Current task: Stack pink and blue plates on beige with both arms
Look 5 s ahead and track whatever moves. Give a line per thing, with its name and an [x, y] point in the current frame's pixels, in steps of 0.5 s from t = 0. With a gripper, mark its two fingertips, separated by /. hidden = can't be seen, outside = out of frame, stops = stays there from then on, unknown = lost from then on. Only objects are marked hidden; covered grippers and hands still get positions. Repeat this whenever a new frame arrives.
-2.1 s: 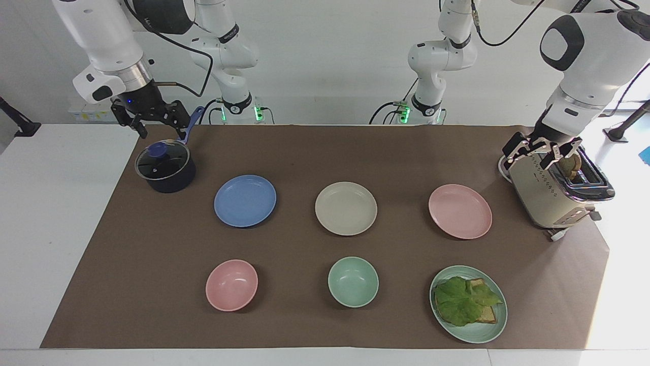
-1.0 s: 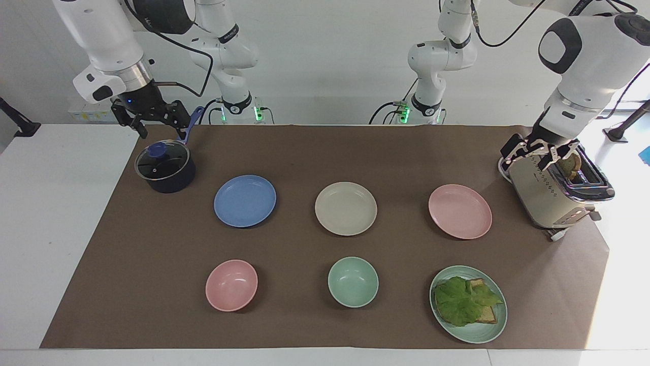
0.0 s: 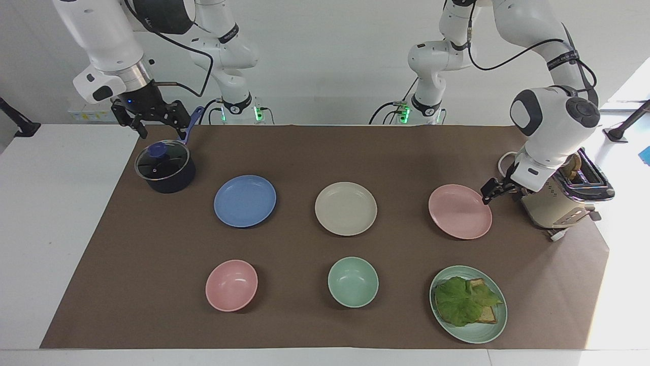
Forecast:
pink plate: [460, 211] [460, 211] [460, 211] [462, 211] [461, 209] [431, 192] [376, 192] [350, 200] [346, 206] stops
robot's left gripper: [483, 207]/[508, 202] [474, 206]/[498, 200] [481, 204]/[503, 198] [487, 202]/[492, 200] [491, 187]/[492, 186] [434, 181]/[435, 181] [386, 189]/[387, 189] [376, 189]/[394, 187] [436, 200]/[462, 196] [483, 178]/[514, 176] [487, 170]/[518, 169]
robot's right gripper: [146, 136]/[182, 137] [144, 135]/[180, 137] [144, 136]/[180, 137] [142, 138]/[179, 140] [143, 138]/[180, 140] [143, 139]/[180, 141] [143, 140]/[180, 141] [144, 140]/[180, 141] [150, 154]/[185, 155] [174, 176]/[205, 177] [195, 186]/[224, 186]

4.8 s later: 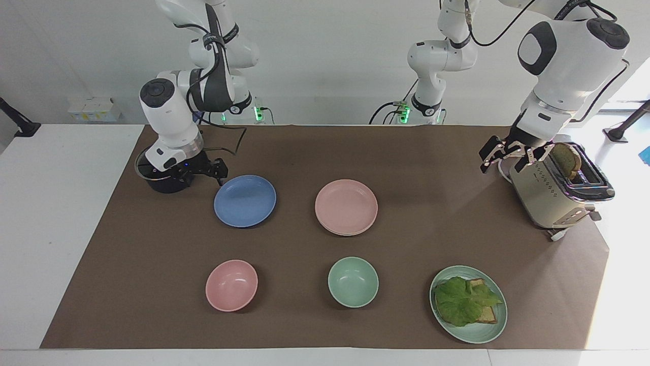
blue plate: [245, 200] [245, 200] [245, 200] [245, 200] [247, 201] [255, 196] [306, 198] [331, 203] [339, 207] [344, 206] [345, 205]
robot's right gripper: [189, 184]/[219, 184] [200, 190]/[227, 189] [206, 194]/[228, 194] [214, 197]/[225, 197] [218, 197]/[219, 197] [228, 191]/[229, 191] [275, 192]/[277, 192] [304, 201]/[305, 201] [309, 198]/[310, 198] [308, 196]/[317, 197] [299, 194]/[326, 195]

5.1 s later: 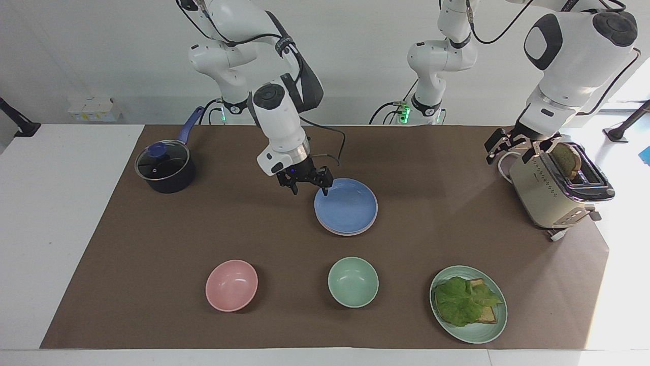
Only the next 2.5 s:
robot's right gripper: [296, 193]/[324, 194] [241, 177]/[271, 181] [171, 162]/[203, 166] [154, 140]/[189, 147] [153, 133]/[188, 140] [152, 131]/[188, 136]

